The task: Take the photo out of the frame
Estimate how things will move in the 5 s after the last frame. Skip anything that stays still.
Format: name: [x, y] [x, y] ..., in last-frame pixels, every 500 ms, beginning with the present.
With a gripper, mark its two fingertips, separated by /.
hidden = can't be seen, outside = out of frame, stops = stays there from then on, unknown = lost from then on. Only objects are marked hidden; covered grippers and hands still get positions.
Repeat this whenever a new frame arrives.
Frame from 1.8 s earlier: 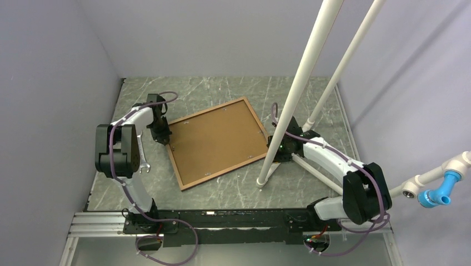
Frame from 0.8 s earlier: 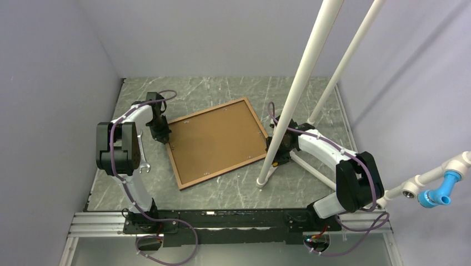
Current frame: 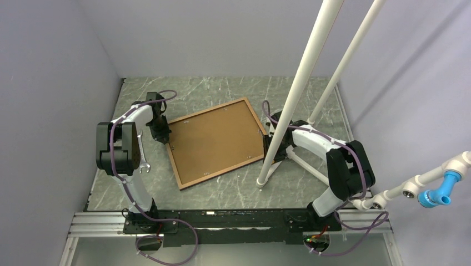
robot's left gripper: [168, 143]/[168, 143] [168, 143]/[168, 143] [168, 143]/[168, 143] [168, 143]/[168, 143] [168, 143]/[168, 143] [168, 143]/[168, 143] [168, 142]/[168, 142] [165, 142]/[171, 140] [161, 136]/[175, 132] [201, 160]/[213, 166] [220, 158]/[229, 166]
robot's right gripper: [264, 163]/[270, 163] [258, 160]/[263, 160] [275, 138]/[281, 138] [289, 138]/[296, 138] [297, 148]/[304, 150] [289, 120]/[295, 121] [289, 119]/[295, 119] [286, 119]/[296, 119] [269, 131]/[283, 131] [258, 145]/[274, 144] [266, 147]/[281, 148]

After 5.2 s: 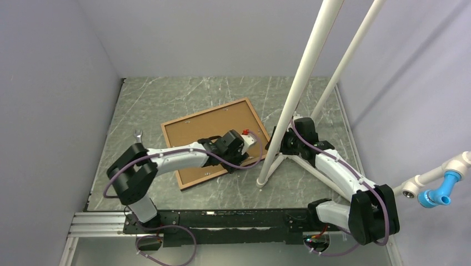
blue picture frame: [216, 140] [216, 140] [210, 141] [205, 138] [203, 140] [200, 140] [199, 140] [198, 140] [196, 136] [192, 126] [186, 119]
photo with backing board: [216, 140] [216, 140] [210, 141] [205, 138] [203, 139] [200, 140] [199, 140] [198, 140] [196, 135] [192, 126] [187, 121]
robot's left gripper: [228, 159]/[236, 167] [233, 167]/[235, 169] [230, 166]/[231, 166] [229, 156]/[230, 156] [231, 156]/[231, 156] [227, 152]/[230, 154] [208, 151]/[224, 164] [205, 150]/[211, 157] [204, 147]/[207, 151] [197, 116]/[201, 119] [189, 108]/[193, 109]
robot's right gripper: [266, 147]/[281, 149] [268, 148]/[282, 150] [273, 144]/[290, 149] [258, 143]/[272, 152] [244, 142]/[252, 150] [238, 138]/[240, 141] [237, 135]/[240, 139] [236, 136]/[238, 140] [239, 124]/[251, 140] [267, 111]/[283, 122] [268, 120]/[286, 130]

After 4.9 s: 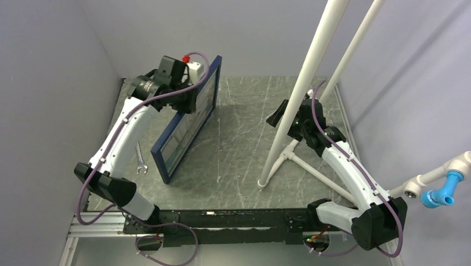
blue picture frame: [188, 119] [172, 117] [169, 118] [189, 125] [199, 135] [209, 134] [219, 125] [226, 121] [230, 121] [233, 123] [233, 123]
photo with backing board: [189, 121] [173, 119] [170, 118] [189, 125] [199, 135] [209, 134] [219, 125] [226, 121] [230, 121] [233, 123] [233, 123]
robot's left gripper: [191, 109]/[195, 110] [174, 100]/[178, 99] [159, 96]/[162, 94] [161, 120]/[163, 117] [171, 135]/[172, 133] [184, 139]/[184, 136] [200, 134]/[200, 132] [211, 133]/[212, 130] [215, 134]/[216, 131] [216, 149]/[226, 134] [207, 148]/[220, 133]
robot's right gripper: [268, 120]/[285, 130] [268, 122]/[286, 132] [268, 125]/[286, 135] [268, 126]/[285, 136] [268, 129]/[285, 138] [268, 132]/[286, 141] [269, 133]/[287, 142] [271, 138]/[290, 146] [271, 140]/[290, 148] stops

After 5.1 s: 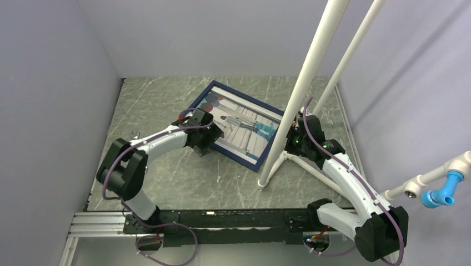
blue picture frame: [233, 123] [234, 123] [236, 122] [240, 121] [239, 123] [218, 135] [195, 145] [187, 146] stops
robot's left gripper: [209, 151]/[222, 137] [221, 153]/[225, 146] [223, 151]/[226, 147] [221, 148]/[224, 144] [217, 140]/[220, 136] [186, 142]/[190, 139] [160, 161]/[163, 157] [157, 166]/[159, 162] [145, 173]/[157, 158] [189, 139]/[202, 132] [237, 124]/[244, 120]
robot's right gripper: [272, 144]/[291, 149] [271, 145]/[290, 150] [269, 142]/[288, 146] [271, 141]/[290, 146] [272, 140]/[292, 145] [276, 133]/[295, 138] [271, 134]/[289, 139] [265, 133]/[283, 138] [249, 138]/[264, 140] [247, 141]/[261, 143] [251, 139]/[265, 141]

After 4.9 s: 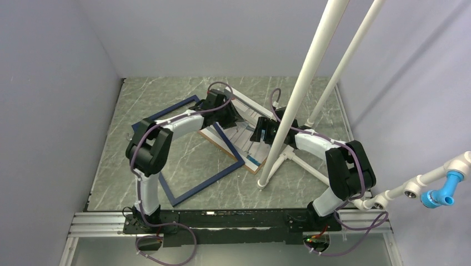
blue picture frame: [186, 148] [186, 148] [172, 151] [163, 153] stops
photo with backing board: [238, 127] [238, 127] [238, 127] [238, 127] [238, 127] [243, 124] stops
silver wrench: [137, 154] [136, 154] [129, 159] [119, 162] stops
robot's left gripper: [236, 124]/[243, 120] [227, 131]/[235, 126] [212, 136]/[221, 130] [204, 139]/[213, 133] [201, 140]/[214, 132] [207, 128]/[220, 120] [205, 127]/[219, 119] [233, 136]/[246, 132] [238, 147]/[251, 143] [242, 142]/[255, 137] [239, 144]/[252, 138]
robot's right gripper: [251, 139]/[265, 141] [253, 139]/[267, 142] [253, 140]/[267, 143] [253, 140]/[267, 143] [251, 142]/[266, 145] [250, 143]/[266, 145] [250, 142]/[267, 143] [270, 125]/[288, 130] [275, 121]/[293, 124] [277, 122]/[296, 124] [272, 120]/[289, 123]

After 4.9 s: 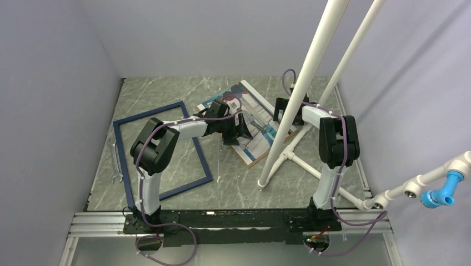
photo with backing board: [247, 121] [236, 123] [234, 124] stops
robot's left gripper: [240, 144]/[252, 138] [234, 146]/[247, 140] [233, 145]/[246, 140] [232, 147]/[245, 142] [232, 147]/[245, 142] [228, 146]/[242, 141] [217, 148]/[232, 143] [217, 139]/[234, 134] [222, 144]/[238, 139] stops
robot's right gripper: [273, 120]/[291, 123] [266, 120]/[281, 124] [274, 125]/[292, 130] [272, 128]/[289, 134] [271, 128]/[288, 134] [270, 125]/[286, 131] [267, 123]/[282, 127] [268, 122]/[283, 128] [272, 125]/[285, 130] stops

